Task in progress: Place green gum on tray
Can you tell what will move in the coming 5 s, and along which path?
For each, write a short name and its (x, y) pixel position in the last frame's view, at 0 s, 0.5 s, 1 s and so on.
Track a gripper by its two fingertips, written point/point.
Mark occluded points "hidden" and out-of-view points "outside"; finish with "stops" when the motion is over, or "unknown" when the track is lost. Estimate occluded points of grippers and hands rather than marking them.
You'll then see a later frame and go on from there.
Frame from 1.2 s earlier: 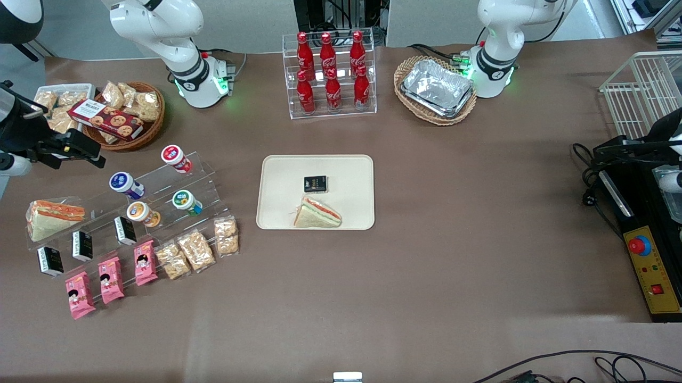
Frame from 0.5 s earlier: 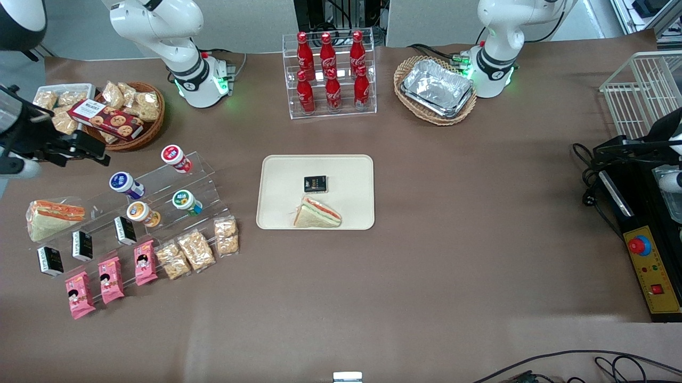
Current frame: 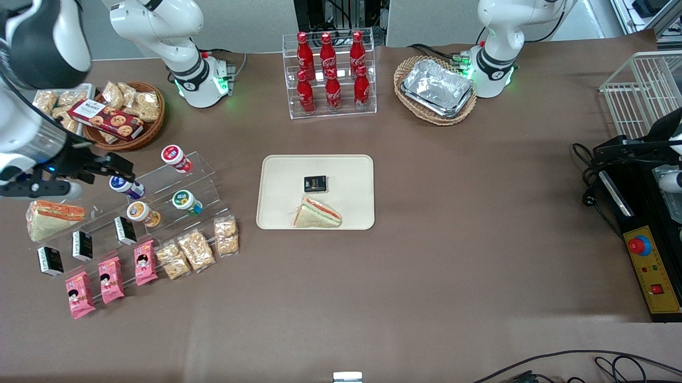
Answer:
green-lidded gum bottle: (188, 201) (188, 201) (188, 201) (188, 201) (188, 201) (188, 201) (187, 202) (177, 201) (156, 182) (167, 154) (220, 147)
gripper: (96, 180)/(133, 179) (129, 191)/(163, 189) (156, 194)/(187, 192) (168, 203)/(199, 201) (175, 203)/(204, 200) (174, 198)/(203, 195) (179, 199)/(196, 197) (172, 198)/(190, 197) (144, 175)/(164, 174) (145, 146)/(167, 145) (209, 134)/(230, 136)

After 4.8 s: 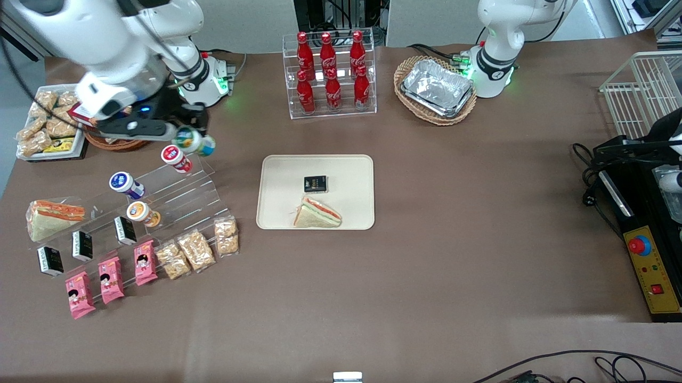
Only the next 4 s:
green-lidded gum bottle: (195, 141) (246, 152) (255, 160) (264, 167) (270, 169) stops
gripper: (182, 133)/(203, 134) (238, 144)/(257, 147) (257, 154)/(272, 157) (259, 161)/(273, 164) (266, 163)/(279, 166) (267, 162)/(280, 166) (262, 160)/(285, 166) (261, 161)/(286, 168) (246, 128)/(278, 136)

